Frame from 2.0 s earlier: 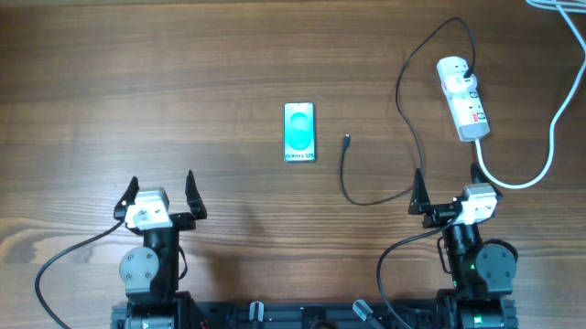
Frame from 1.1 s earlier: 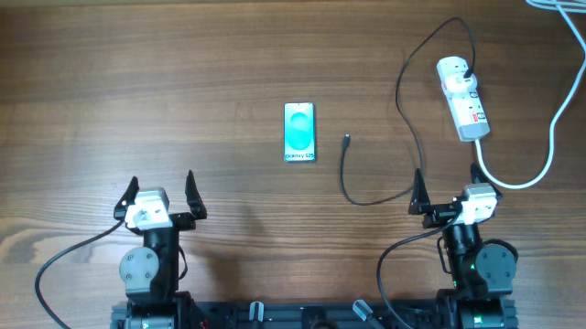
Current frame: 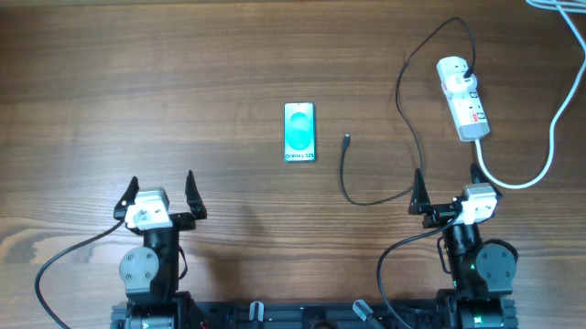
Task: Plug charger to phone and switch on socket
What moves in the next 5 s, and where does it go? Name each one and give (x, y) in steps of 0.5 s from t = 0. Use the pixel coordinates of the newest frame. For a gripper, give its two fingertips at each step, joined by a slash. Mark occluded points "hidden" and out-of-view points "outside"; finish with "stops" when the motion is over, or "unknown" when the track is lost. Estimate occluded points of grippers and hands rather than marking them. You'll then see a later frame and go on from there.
robot's left gripper: (138, 178)/(189, 173) (193, 169)/(235, 188) (169, 145)/(220, 168) (248, 133)/(299, 126) (281, 117)/(325, 113) (284, 125)/(324, 122) (280, 129)/(320, 127) (281, 131)/(321, 131) (282, 132)/(317, 132) (284, 134)/(313, 134) (283, 136)/(311, 136)

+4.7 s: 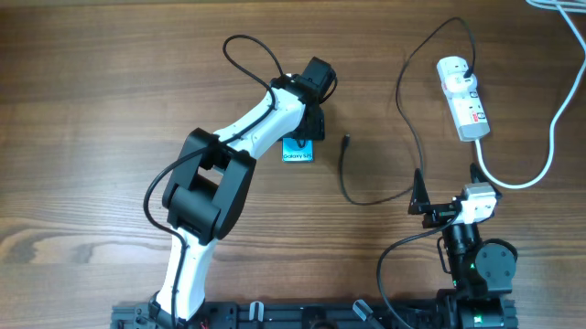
phone with blue screen: (298, 133) (295, 143) (293, 151) (293, 152) (295, 152) (295, 154) (300, 156) (320, 144) (306, 114) (297, 97) (294, 90)
robot's left gripper: (285, 134)/(313, 134) (279, 142)/(308, 141) (280, 151)/(308, 150) (280, 151)/(309, 150) (278, 150)/(317, 148) (284, 152)/(314, 153) (282, 156)/(310, 157) (313, 151)/(339, 143) (299, 123)/(314, 100) (301, 109)/(310, 79) (293, 102)/(299, 70)
robot's right gripper: (418, 171)/(469, 165) (418, 171)/(469, 165) (418, 171)/(469, 165) (418, 171)/(469, 165) (418, 171)/(469, 165) (418, 171)/(469, 165) (418, 171)/(469, 165) (418, 171)/(469, 165) (403, 176)/(440, 167) (397, 201)/(395, 186) (351, 144)/(403, 143)

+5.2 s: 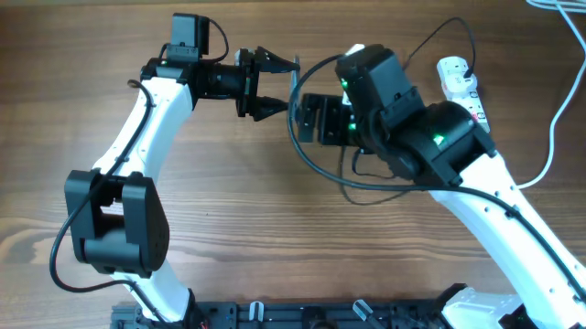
robot's left gripper: (293, 103)/(299, 70) (293, 103)/(298, 70) (294, 104)/(300, 70) (295, 104)/(300, 70) (295, 103)/(301, 69) (294, 105)/(301, 65) (284, 100)/(288, 52) (287, 96)/(289, 60) (288, 96)/(289, 62) (294, 95)/(296, 68) (294, 90)/(295, 73)
robot's right gripper: (296, 113)/(347, 114) (278, 104)/(319, 106) (289, 85)/(319, 87) (285, 92)/(305, 93) (292, 92)/(298, 93) (299, 93)/(300, 93) (305, 92)/(305, 94) (297, 91)/(297, 93) stops

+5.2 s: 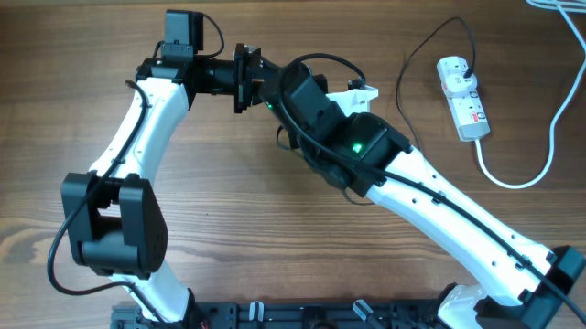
phone with blue screen: (295, 94) (294, 94) (273, 110) (244, 133) (240, 132) (240, 132) (240, 132) (240, 132) (269, 90) (288, 86) (306, 82)
black charger cable: (403, 115) (403, 115) (403, 115) (403, 115) (403, 115) (403, 115) (403, 115) (403, 115) (396, 115) (392, 116) (388, 118)
robot's left gripper: (294, 86)/(295, 77) (294, 81)/(294, 80) (265, 112)/(266, 111) (234, 125)/(235, 124) (234, 127)/(235, 126) (234, 127)/(235, 127) (234, 127)/(235, 127) (234, 128)/(235, 127) (268, 86)/(268, 86) (284, 67)/(284, 67) (311, 78)/(311, 78)
robot's right gripper: (295, 89)/(295, 91) (283, 61)/(306, 108) (364, 99)/(416, 112) (340, 147)/(360, 148) (338, 146)/(351, 147) (339, 151)/(352, 152) (340, 151)/(349, 152) (343, 151)/(344, 151) (326, 146)/(327, 146) (304, 160)/(304, 160) (308, 157)/(308, 157)

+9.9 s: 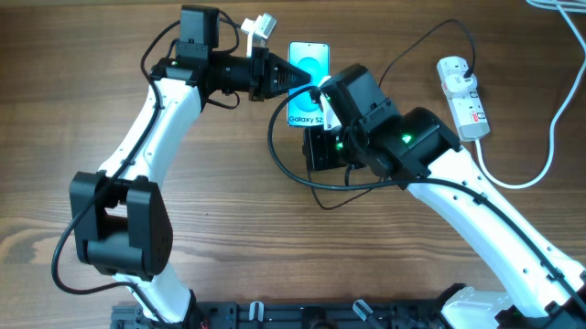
phone with blue screen: (308, 84) (308, 84) (308, 84) (310, 87) (316, 99) (304, 110) (295, 117) (298, 124) (302, 132) stops
robot's left gripper: (310, 81)/(310, 81) (310, 82)/(310, 82) (310, 81)/(310, 81) (310, 81)/(310, 81) (320, 92)/(320, 91) (301, 111)/(302, 110) (296, 113)/(297, 112) (298, 127)/(300, 126) (284, 131)/(297, 125) (238, 94)/(276, 77) (237, 95)/(275, 77)
robot's right gripper: (306, 147)/(307, 147) (306, 148)/(307, 148) (304, 146)/(306, 146) (304, 145)/(307, 145) (298, 114)/(332, 110) (335, 128)/(389, 127) (330, 132)/(383, 132) (323, 129)/(376, 130) (323, 130)/(376, 131) (321, 132)/(373, 133) (432, 70)/(479, 96)

